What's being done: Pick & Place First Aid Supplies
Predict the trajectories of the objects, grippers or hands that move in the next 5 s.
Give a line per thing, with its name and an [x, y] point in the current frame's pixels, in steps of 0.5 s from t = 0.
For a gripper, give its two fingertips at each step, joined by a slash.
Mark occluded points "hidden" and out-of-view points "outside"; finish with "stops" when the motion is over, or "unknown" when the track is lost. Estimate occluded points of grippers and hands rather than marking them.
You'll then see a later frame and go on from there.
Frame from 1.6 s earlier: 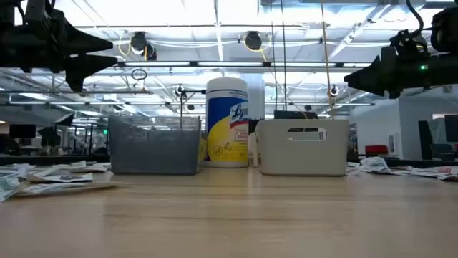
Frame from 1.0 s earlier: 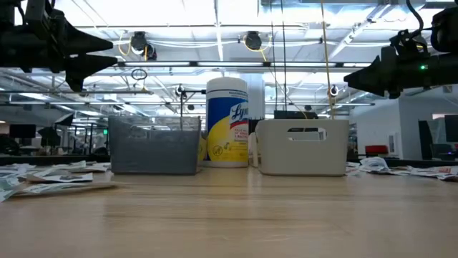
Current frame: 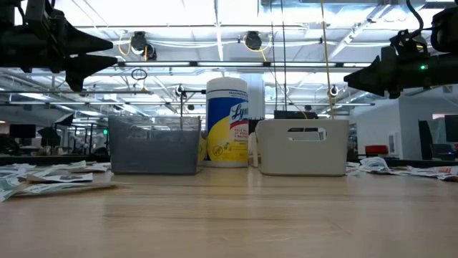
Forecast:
robot's right gripper: [347, 83]/[351, 87] [346, 81]/[351, 85] [348, 52]/[357, 59] [331, 41]/[343, 50] [363, 42]/[380, 46] [360, 61]/[377, 63] [364, 79]/[380, 77] [370, 117]/[388, 113] [367, 140]/[386, 137] [372, 152]/[392, 149] [372, 155]/[392, 152]

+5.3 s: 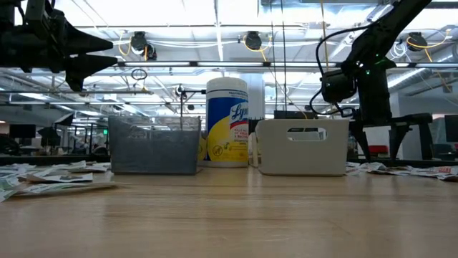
white first aid packet: [374, 166] [372, 164] [371, 163] [376, 164] [379, 160] [373, 138] [344, 122] [305, 104] [301, 126] hidden hidden
robot's right gripper: [371, 154]/[390, 151] [364, 152]/[383, 151] [365, 149]/[384, 149] [373, 152]/[379, 152] [375, 149]/[375, 149] [370, 123]/[370, 123] [338, 112]/[338, 112] [295, 96]/[295, 96] [291, 117]/[291, 117] [289, 138]/[291, 139] [286, 124]/[297, 129]

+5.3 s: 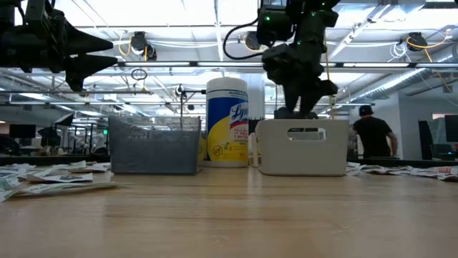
white first aid packet: [374, 168] [374, 168] [374, 168] [374, 168] [374, 168] [374, 168] [374, 168] [375, 166] [369, 128] [363, 113] [326, 104]
robot's right gripper: [291, 113]/[301, 118] [311, 114]/[321, 117] [329, 116]/[340, 117] [355, 119]/[369, 119] [363, 128]/[378, 127] [369, 155]/[384, 153] [374, 161]/[382, 161] [377, 156]/[378, 156] [371, 122]/[372, 122] [364, 109]/[364, 109] [326, 104]/[326, 104]

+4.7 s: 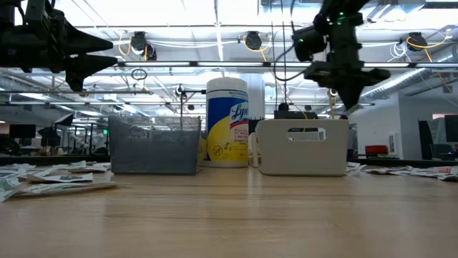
white first aid packet: [351, 110] [308, 100] [304, 116] hidden hidden hidden hidden hidden hidden hidden hidden
robot's right gripper: [351, 108]/[351, 108] [309, 101]/[309, 101] [301, 116]/[301, 116] [314, 151]/[314, 151] [310, 155]/[316, 155] [308, 129]/[311, 131] [314, 119]/[316, 120] [327, 123]/[330, 123] [338, 125]/[342, 124] [342, 136]/[346, 134] [350, 151]/[355, 149]

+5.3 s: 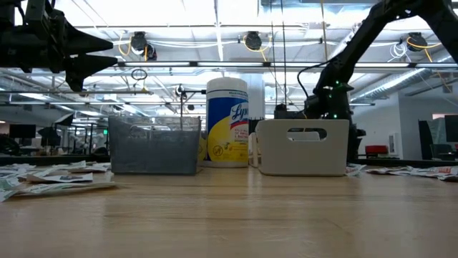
white first aid packet: [353, 166] [354, 166] [358, 154] [356, 141] [347, 127] [335, 115] [328, 111] hidden hidden hidden hidden
robot's right gripper: [350, 157]/[354, 155] [357, 159]/[357, 159] [360, 145]/[360, 145] [358, 129]/[358, 129] [349, 121]/[349, 121] [335, 109]/[335, 109] [321, 107]/[321, 107] [304, 134]/[304, 134] [297, 157]/[297, 157] [293, 159]/[293, 156] [287, 134]/[296, 133]

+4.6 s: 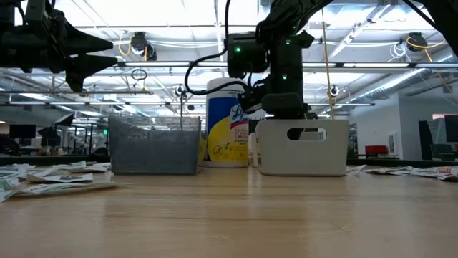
white first aid packet: [355, 170] [355, 170] [355, 170] [355, 170] [355, 170] [355, 170] [356, 170] [356, 169] [353, 151] [347, 132] [341, 123]
robot's right gripper: [293, 158]/[293, 155] [288, 128]/[298, 128] [295, 122]/[307, 122] [330, 131]/[340, 130] [352, 136]/[362, 134] [355, 150]/[366, 148] [349, 163]/[360, 162] [354, 163]/[356, 163] [353, 148]/[353, 148] [347, 116]/[347, 116] [334, 114]/[334, 114]

